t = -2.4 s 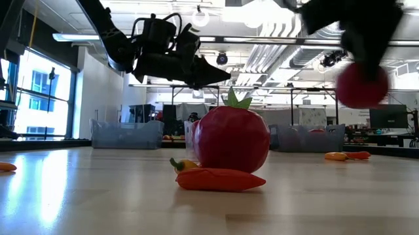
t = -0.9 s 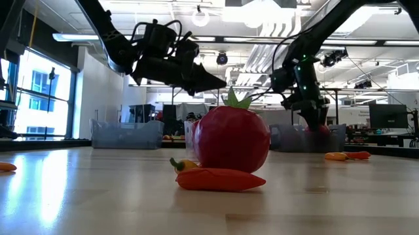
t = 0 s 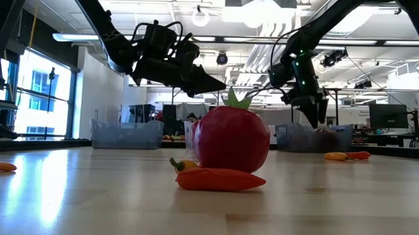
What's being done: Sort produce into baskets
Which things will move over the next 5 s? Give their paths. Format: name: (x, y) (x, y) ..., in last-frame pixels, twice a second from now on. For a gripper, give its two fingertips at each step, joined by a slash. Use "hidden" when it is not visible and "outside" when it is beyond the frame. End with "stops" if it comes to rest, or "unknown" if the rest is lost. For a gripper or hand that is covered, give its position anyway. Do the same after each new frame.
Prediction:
red toy tomato with green leaves: (232, 138) (232, 138) (232, 138) (232, 138) (232, 138) (232, 138) (232, 138) (232, 138) (233, 138) (228, 137) (239, 125)
robot's left gripper: (226, 87)/(226, 87) (221, 93)/(221, 93) (221, 93)/(221, 93) (219, 94)/(219, 94) (218, 93)/(218, 93) (218, 94)/(218, 94) (218, 96)/(218, 96) (219, 98)/(219, 98) (219, 98)/(219, 98) (218, 100)/(218, 100) (215, 101)/(215, 101)
robot's right gripper: (316, 128)/(323, 124) (289, 124)/(289, 124) (283, 129)/(283, 129) (278, 128)/(278, 128) (272, 110)/(272, 110) (262, 77)/(262, 77) (259, 82)/(258, 97) (235, 89)/(226, 109) (237, 98)/(222, 114) (242, 138)/(224, 143) (234, 122)/(229, 130)

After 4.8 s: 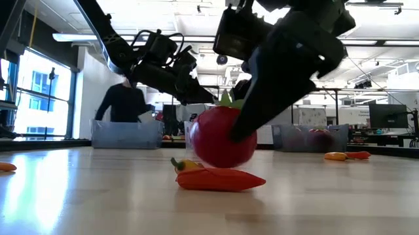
red toy tomato with green leaves: (223, 135) (263, 110) (296, 95) (298, 116) (300, 129) (297, 135) (295, 138) stops
robot's left gripper: (217, 101)/(217, 101) (216, 100)/(216, 100) (216, 100)/(216, 100) (216, 100)/(216, 100) (216, 100)/(216, 100) (216, 100)/(216, 99) (216, 100)/(216, 99) (215, 102)/(215, 102) (221, 105)/(221, 105) (221, 121)/(224, 118) (219, 125)/(225, 118)
robot's right gripper: (234, 138)/(223, 142) (262, 83)/(262, 91) (296, 101)/(304, 100) (294, 120)/(304, 119) (295, 133)/(306, 130) (292, 128)/(304, 124) (296, 123)/(302, 121) (280, 106)/(280, 106) (276, 108)/(276, 108) (275, 105)/(275, 105) (275, 104)/(275, 104)

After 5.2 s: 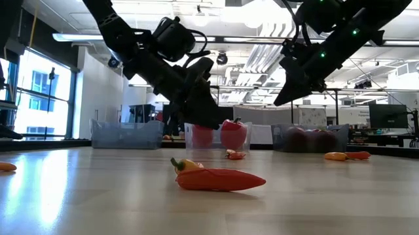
small orange pepper: (232, 153) (232, 153) (230, 153) (228, 153) (207, 135) (153, 114) (150, 123) (148, 132) (148, 144) stops
robot's left gripper: (219, 128)/(225, 121) (222, 137)/(228, 132) (227, 155)/(234, 150) (230, 153)/(231, 152) (205, 133)/(205, 133) (151, 112)/(151, 112) (144, 132)/(144, 132) (146, 140)/(150, 139) (156, 123)/(163, 123) (160, 101)/(166, 100) (166, 94)/(168, 90)
robot's right gripper: (275, 104)/(275, 104) (275, 104)/(275, 104) (274, 103)/(274, 103) (274, 103)/(274, 103) (274, 103)/(274, 103) (271, 100)/(271, 100) (270, 99)/(270, 99) (270, 99)/(270, 99) (286, 116)/(290, 116) (347, 140)/(352, 139) (360, 160)/(360, 158)

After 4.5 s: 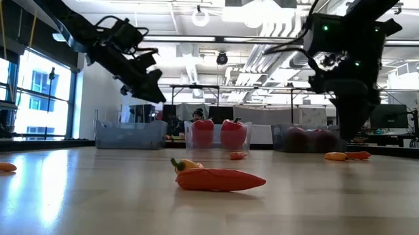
red chili pepper: (356, 155) (356, 155) (322, 141) (253, 105) (238, 83) (222, 62) (222, 61) (194, 67) (140, 105) (135, 127) (133, 145)
robot's left gripper: (160, 101)/(166, 100) (166, 94)/(168, 90) (168, 92)/(169, 86) (179, 69)/(178, 61) (206, 54)/(206, 45) (225, 53)/(225, 47) (225, 51)/(225, 51) (197, 57)/(197, 56) (146, 100)/(146, 100) (141, 128)/(141, 128) (145, 107)/(148, 107)
robot's right gripper: (344, 139)/(349, 138) (361, 159)/(360, 157) (348, 154)/(348, 154) (233, 88)/(233, 88) (221, 68)/(221, 68) (221, 67)/(221, 67) (221, 69)/(222, 70) (222, 74)/(226, 79) (222, 76)/(227, 80) (222, 76)/(227, 80) (225, 83)/(230, 87)

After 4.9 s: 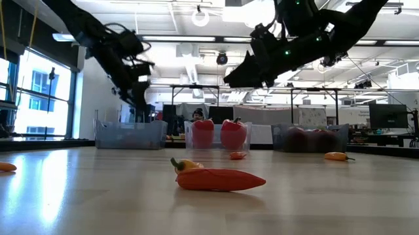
red chili pepper: hidden hidden hidden hidden hidden hidden hidden (1, 157) (1, 157) hidden (59, 137)
robot's left gripper: (144, 110)/(148, 111) (149, 88)/(150, 88) (124, 86)/(124, 84) (50, 95)/(46, 91) outside outside outside (16, 148)/(14, 148) outside outside (95, 138)/(95, 138)
robot's right gripper: (224, 81)/(229, 85) (226, 86)/(230, 90) (228, 90)/(231, 94) (229, 90)/(231, 94) (229, 91)/(231, 93) (229, 92)/(231, 93) (229, 92)/(231, 93) (230, 92)/(231, 93) (231, 94)/(232, 95) stops

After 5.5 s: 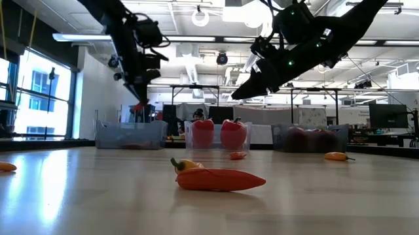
red chili pepper: (137, 108) (136, 130) (135, 142) stops
small orange pepper: hidden hidden hidden hidden hidden hidden hidden hidden (342, 129) (228, 75) (201, 56)
robot's left gripper: (144, 103)/(145, 103) (143, 130)/(144, 130) (146, 130)/(149, 131) (163, 100)/(163, 100) (168, 84)/(168, 84) (170, 83)/(170, 83) (170, 83)/(170, 83) (169, 89)/(169, 88) (173, 79)/(173, 79) (177, 72)/(178, 70) (186, 61)/(186, 56)
robot's right gripper: (232, 97)/(235, 98) (232, 98)/(235, 99) (238, 107)/(245, 111) (273, 120)/(279, 125) (406, 116)/(412, 130) outside outside outside (333, 123)/(333, 123) (214, 68)/(214, 68) (202, 47)/(203, 47)

